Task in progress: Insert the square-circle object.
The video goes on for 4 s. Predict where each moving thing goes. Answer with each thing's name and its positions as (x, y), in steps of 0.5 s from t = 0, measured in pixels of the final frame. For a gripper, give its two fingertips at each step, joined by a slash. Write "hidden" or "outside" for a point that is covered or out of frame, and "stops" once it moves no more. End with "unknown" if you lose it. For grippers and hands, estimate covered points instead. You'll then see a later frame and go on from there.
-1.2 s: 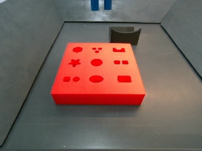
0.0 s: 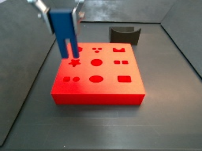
blue two-pronged square-circle peg: (64, 31) (63, 42) (67, 53) (70, 60) (68, 63) (68, 68) (68, 71) (68, 73) (68, 74)
gripper: (75, 31)/(56, 31) (71, 43)/(54, 43) (77, 55)/(61, 54) (78, 60)/(62, 59) (76, 63)/(60, 62) (76, 68)/(61, 67) (76, 73)/(61, 72) (76, 74)/(62, 72) (76, 76)/(62, 74)

